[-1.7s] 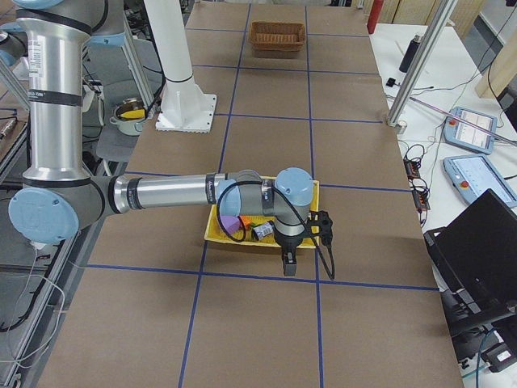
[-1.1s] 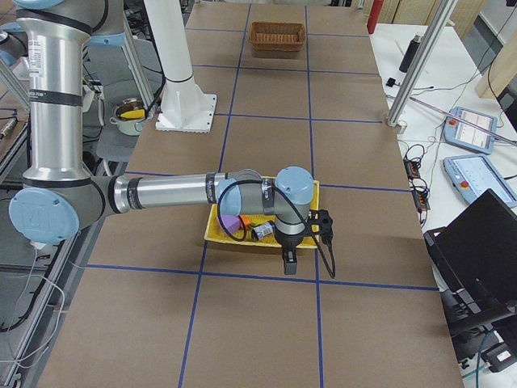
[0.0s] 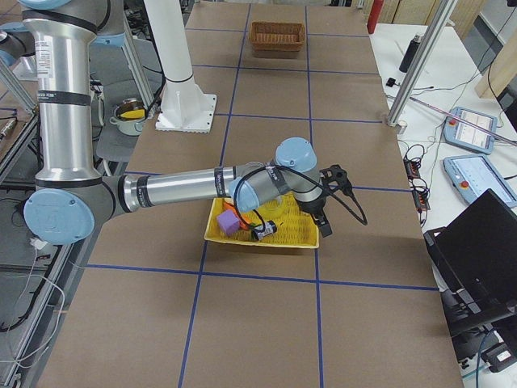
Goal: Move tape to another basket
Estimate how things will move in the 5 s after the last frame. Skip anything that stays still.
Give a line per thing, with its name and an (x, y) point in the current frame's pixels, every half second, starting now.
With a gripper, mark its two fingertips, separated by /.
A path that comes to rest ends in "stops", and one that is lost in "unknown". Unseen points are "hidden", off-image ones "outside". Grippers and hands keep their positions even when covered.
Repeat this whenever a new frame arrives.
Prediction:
yellow tape roll: (272, 206) (272, 206) (272, 206) (272, 206) (273, 205) (274, 204) (276, 202) (287, 181) (293, 162) (300, 143) (306, 124)
robot's left gripper: outside outside outside outside outside outside outside outside outside outside outside/(316, 3)
robot's right gripper: (313, 209)/(325, 232) (304, 188)/(318, 208) (290, 189)/(302, 207) (280, 199)/(292, 217) (276, 200)/(288, 218) (279, 205)/(285, 214) (282, 202)/(285, 206) (292, 189)/(295, 193) (307, 164)/(310, 168) (310, 143)/(312, 147) (310, 127)/(312, 131)

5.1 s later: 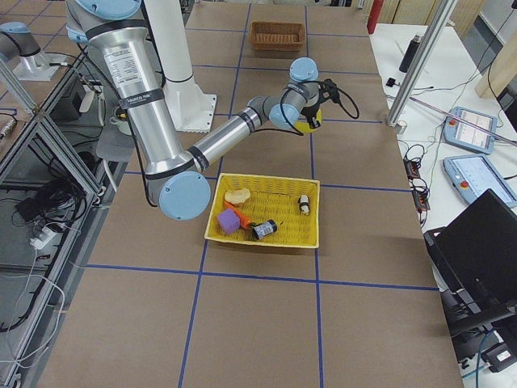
yellow tape roll: (308, 120) (305, 99) (302, 78) (298, 67) (294, 61) (290, 54) (287, 52) stops
robot's left gripper: (320, 2)/(316, 5) (315, 18)/(310, 19) (306, 30)/(301, 29) (300, 36)/(293, 34) (296, 39)/(288, 36) (295, 40)/(286, 37) (294, 41)/(285, 38) (293, 42)/(284, 39) (291, 44)/(283, 41) stops
robot's right gripper: (310, 123)/(312, 126) (307, 102)/(309, 106) (303, 83)/(304, 86) (298, 68)/(299, 72) (291, 61)/(293, 65) (287, 58)/(289, 62) (286, 56)/(287, 59) (285, 57)/(287, 61) (285, 57)/(287, 61) (286, 56)/(288, 60) (284, 50)/(289, 63)

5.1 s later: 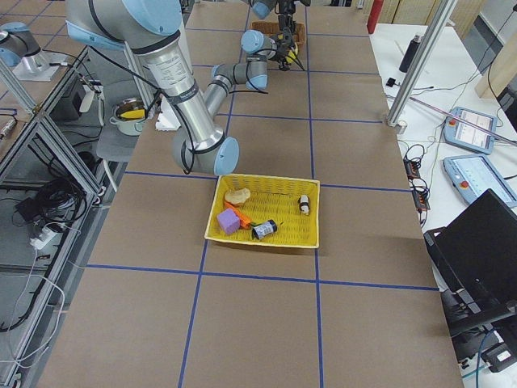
yellow tape roll: (285, 49) (285, 48) (284, 45) (284, 35) (284, 25) (280, 23) (279, 23) (282, 27) (284, 32) (284, 36) (284, 38)
robot's left gripper: (289, 47)/(284, 45) (289, 47)/(284, 45) (288, 47)/(283, 46) (288, 42)/(284, 41) (287, 22)/(286, 22) (282, 17)/(282, 16) (280, 21)/(279, 20) (283, 22)/(282, 21) (285, 20)/(283, 19) (290, 19)/(288, 18) (298, 15)/(296, 16)
robot's right gripper: (283, 49)/(289, 65) (281, 51)/(288, 69) (293, 68)/(299, 86) (317, 109)/(324, 126) (321, 161)/(330, 178) (316, 198)/(325, 219) (301, 220)/(311, 245) (299, 223)/(309, 248) (299, 224)/(309, 249) stops

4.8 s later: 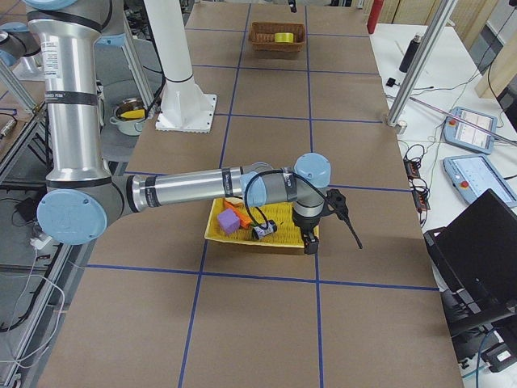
robot's left gripper: (295, 17)/(292, 16) (307, 7)/(304, 13) outside/(309, 2) outside/(296, 2) outside/(292, 4) stops
robot's right gripper: (298, 226)/(307, 251) (297, 228)/(306, 253) (296, 229)/(305, 253) (295, 229)/(304, 254) (295, 232)/(303, 258) (291, 240)/(298, 266) (289, 249)/(294, 276) (287, 252)/(292, 279) (286, 253)/(291, 280) stops

